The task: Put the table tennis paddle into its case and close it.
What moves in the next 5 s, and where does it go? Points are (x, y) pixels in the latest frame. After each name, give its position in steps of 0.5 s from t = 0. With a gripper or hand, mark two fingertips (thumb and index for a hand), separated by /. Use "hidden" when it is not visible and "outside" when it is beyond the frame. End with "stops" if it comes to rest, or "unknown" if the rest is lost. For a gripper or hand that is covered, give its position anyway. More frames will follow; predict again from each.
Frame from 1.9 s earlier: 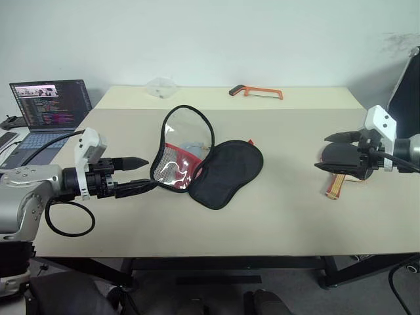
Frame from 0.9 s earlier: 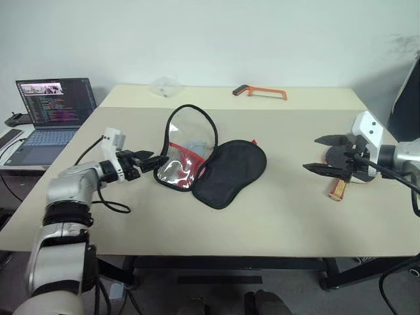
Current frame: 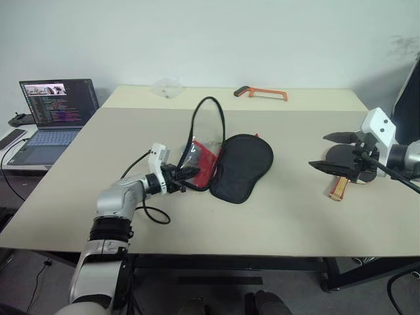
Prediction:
black and red paddle case: (226, 156) (247, 146) (264, 139) (256, 149) (250, 153) (249, 153) (247, 153) (247, 153) stops
table tennis paddle: (347, 168) (347, 168) (345, 167) (345, 167) (345, 166) (343, 166) (340, 164) (337, 163) (292, 118) (267, 132) (265, 149)
blue and white plush keychain: (201, 152) (210, 148) (223, 146) (221, 147) (219, 147) (218, 147) (216, 147) (215, 147) stops
left gripper: (195, 168)/(200, 170) (222, 156)/(226, 157) (248, 148)/(252, 149) (241, 156)/(246, 157) (220, 155)/(227, 160) (196, 145)/(206, 161) (188, 147)/(198, 166) (188, 149)/(199, 168) (186, 148)/(197, 168) (186, 151)/(197, 170) (186, 153)/(197, 172)
right gripper: (322, 138)/(308, 162) (322, 135)/(308, 160) (322, 136)/(308, 161) (318, 139)/(304, 163) (324, 146)/(309, 164) (333, 158)/(321, 167) (338, 171)/(322, 175) (335, 173)/(322, 174) (296, 133)/(283, 134) (276, 145)/(264, 145) (274, 159)/(261, 160)

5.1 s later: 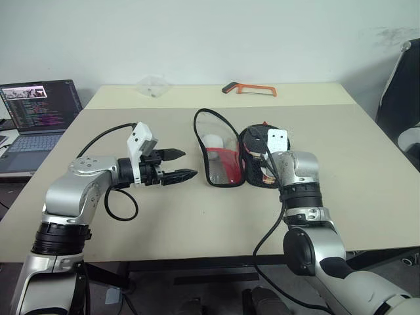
black and red paddle case: (243, 152) (243, 152) (246, 153) (249, 153) (253, 153) (262, 153) (269, 155) (266, 156) (262, 155) (259, 155) (255, 154)
table tennis paddle: (265, 151) (264, 154) (267, 153) (269, 153) (273, 153) (273, 153) (273, 153) (267, 152) (263, 152) (259, 152) (256, 152)
left gripper: (186, 154)/(198, 172) (186, 152)/(199, 171) (182, 150)/(195, 167) (191, 151)/(203, 163) (217, 157)/(224, 162) (220, 150)/(227, 158) (201, 135)/(210, 148) (179, 139)/(190, 156) (182, 139)/(194, 157) (186, 141)/(197, 159) (190, 143)/(201, 162)
right gripper: (274, 161)/(261, 162) (277, 163)/(259, 165) (296, 148)/(279, 164) (312, 146)/(296, 169) (327, 142)/(310, 167) (324, 146)/(312, 165) (310, 155)/(308, 165) (297, 160)/(299, 167) (273, 161)/(276, 174) (264, 162)/(267, 174) (259, 162)/(260, 171)

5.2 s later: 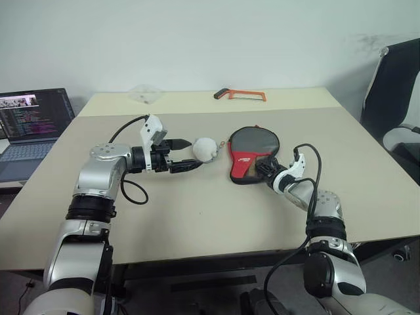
black and red paddle case: (253, 154) (245, 176) (238, 202) (237, 207) (241, 208) (242, 209) stops
table tennis paddle: (254, 152) (245, 172) (238, 196) (237, 201) (241, 203) (242, 203) stops
blue and white plush keychain: (205, 150) (205, 151) (208, 153) (210, 152) (214, 152) (215, 152) (216, 151) (218, 152) (221, 152) (228, 146) (240, 138)
left gripper: (192, 144)/(203, 163) (191, 144)/(202, 164) (193, 145)/(203, 165) (194, 144)/(204, 164) (194, 144)/(204, 163) (193, 136)/(206, 153) (202, 141)/(217, 157) (211, 145)/(226, 160) (215, 148)/(227, 158) (224, 146)/(232, 152) (237, 139)/(244, 145)
right gripper: (257, 162)/(257, 169) (247, 186)/(248, 195) (244, 214)/(244, 223) (243, 221)/(244, 230) (243, 232)/(247, 238) (253, 181)/(241, 195) (244, 169)/(226, 182) (235, 179)/(218, 189) (233, 184)/(219, 195) stops

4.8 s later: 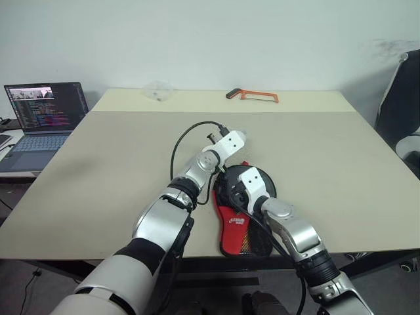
blue and white plush keychain: (235, 140) (248, 136) (261, 134) (271, 135) (281, 154) (279, 164) (282, 177) (285, 177) stops
left gripper: (232, 142)/(239, 147) (243, 139)/(251, 144) (255, 137)/(262, 143) (263, 136)/(270, 142) (271, 151)/(276, 163) (265, 153)/(273, 170) (246, 146)/(260, 167) (218, 139)/(226, 155) (240, 164)/(246, 183) (246, 174)/(255, 192) (252, 184)/(265, 202)
right gripper: (234, 185)/(219, 195) (234, 186)/(220, 196) (235, 187)/(221, 198) (236, 188)/(221, 199) (235, 189)/(220, 199) (232, 189)/(217, 199) (232, 188)/(217, 199) (249, 196)/(232, 216) (301, 161)/(281, 175) (294, 164)/(276, 173) (287, 167)/(272, 172)
human hand: outside outside outside (2, 175)/(5, 180) (2, 164)/(14, 166) outside outside outside outside outside outside

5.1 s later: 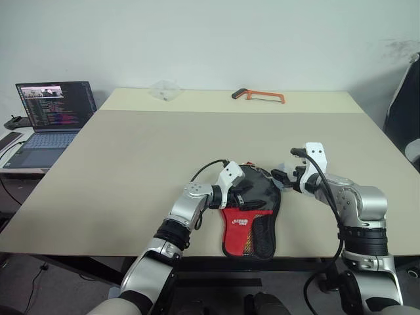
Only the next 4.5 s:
black and red paddle case: (249, 210) (251, 211) (254, 212) (255, 213) (257, 214) (257, 214) (256, 213) (253, 213) stops
table tennis paddle: (249, 204) (251, 205) (254, 206) (255, 207) (257, 208) (257, 208) (256, 208) (253, 207) stops
blue and white plush keychain: (287, 177) (300, 180) (316, 185) (322, 199) (318, 228) (310, 275) (306, 279) (305, 259) (300, 242) (246, 277)
left gripper: (253, 186)/(266, 203) (255, 187)/(269, 205) (258, 187)/(272, 206) (260, 188)/(274, 207) (262, 188)/(275, 209) (261, 187)/(274, 208) (259, 187)/(272, 207) (257, 188)/(269, 207) (210, 169)/(215, 190) (143, 174)/(149, 194)
right gripper: (286, 167)/(271, 172) (298, 174)/(286, 177) (314, 180)/(306, 183) (321, 196)/(316, 200) (319, 227)/(316, 235) (313, 276)/(309, 286) (310, 278)/(306, 291) (311, 248)/(307, 266) (299, 216)/(297, 245) (360, 180)/(356, 206)

